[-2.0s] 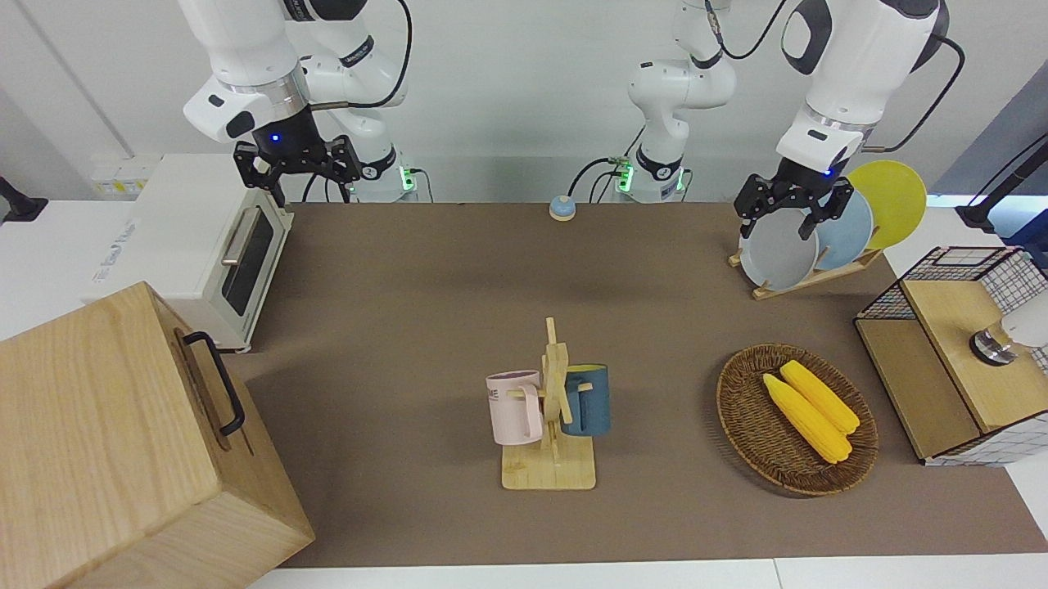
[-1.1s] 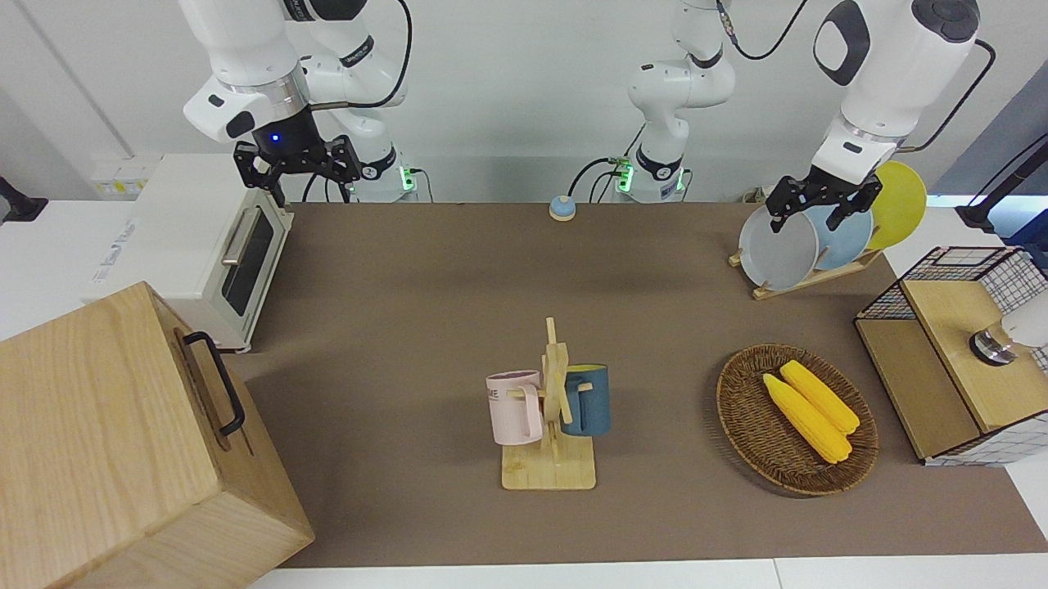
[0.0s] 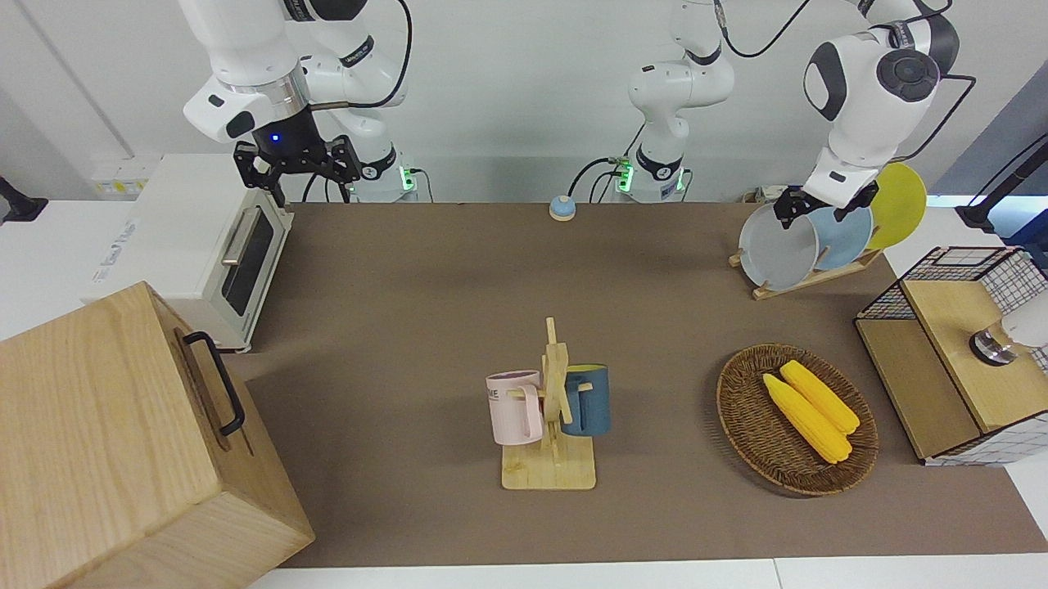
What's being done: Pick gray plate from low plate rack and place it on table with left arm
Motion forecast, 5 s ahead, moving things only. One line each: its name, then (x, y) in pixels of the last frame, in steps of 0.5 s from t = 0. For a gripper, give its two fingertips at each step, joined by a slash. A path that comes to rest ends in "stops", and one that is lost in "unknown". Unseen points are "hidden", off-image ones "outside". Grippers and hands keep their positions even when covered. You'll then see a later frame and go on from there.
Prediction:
gray plate: (778, 249) (778, 249) (778, 249) (778, 249) (778, 249) (778, 248) (780, 243) (782, 234) (779, 216) (768, 205) (744, 206)
right gripper: (786, 227)/(838, 221) (781, 234)/(834, 227) (782, 236)/(833, 230) (780, 242)/(830, 235) (783, 246)/(822, 239) (792, 247)/(814, 239) (797, 243)/(808, 237) (800, 234)/(808, 227) (798, 215)/(805, 209) (788, 203)/(794, 197) (765, 204)/(770, 197)

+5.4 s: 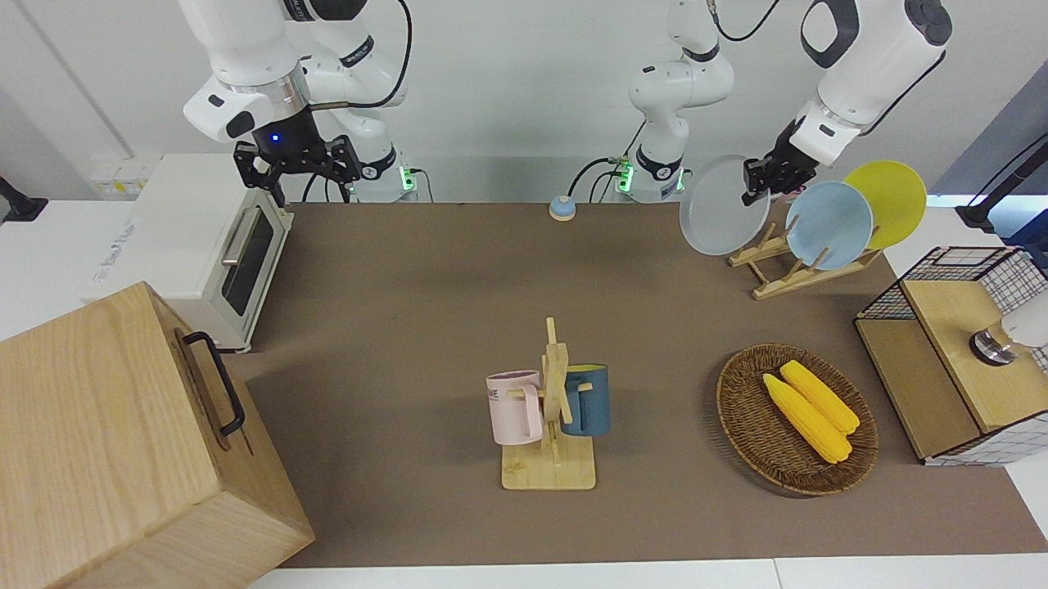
gray plate: (725, 206) (700, 215) (706, 226) (700, 236) (691, 244) (678, 254) (675, 258) (672, 262) (671, 266) stops
right gripper: (747, 205)/(750, 198) (721, 215)/(722, 209) (727, 231)/(727, 223) (720, 238)/(720, 231) (710, 247)/(710, 240) (696, 257)/(696, 251) (692, 261)/(693, 255) (689, 265)/(690, 260) (694, 266)/(704, 265) (703, 266)/(726, 270) (713, 265)/(749, 274)

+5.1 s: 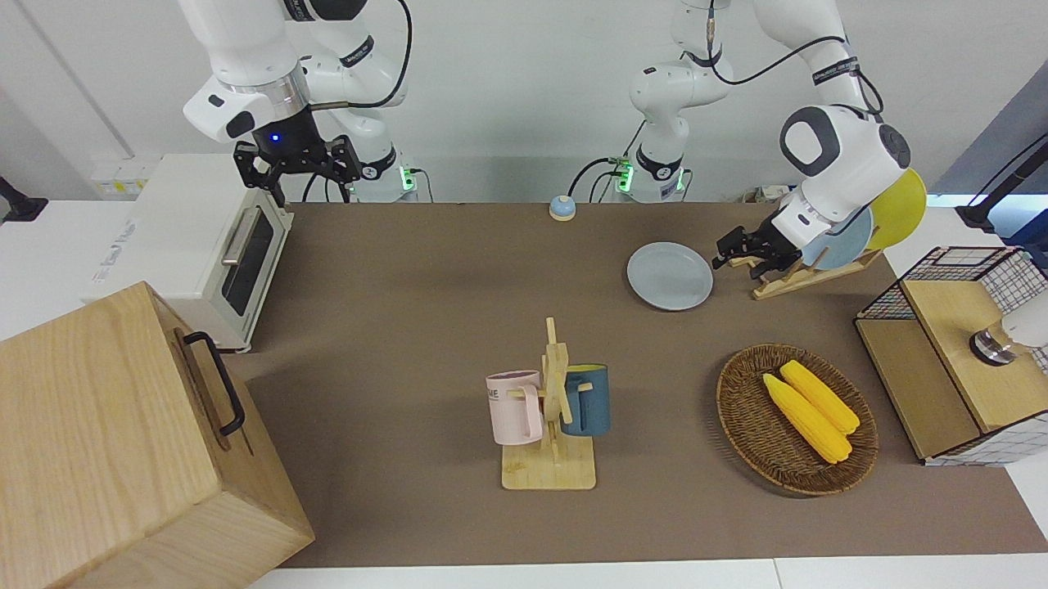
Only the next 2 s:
right gripper: (714, 265)/(752, 275) (745, 244)/(789, 249) (776, 223)/(827, 223) (773, 216)/(824, 216) (771, 210)/(821, 209)

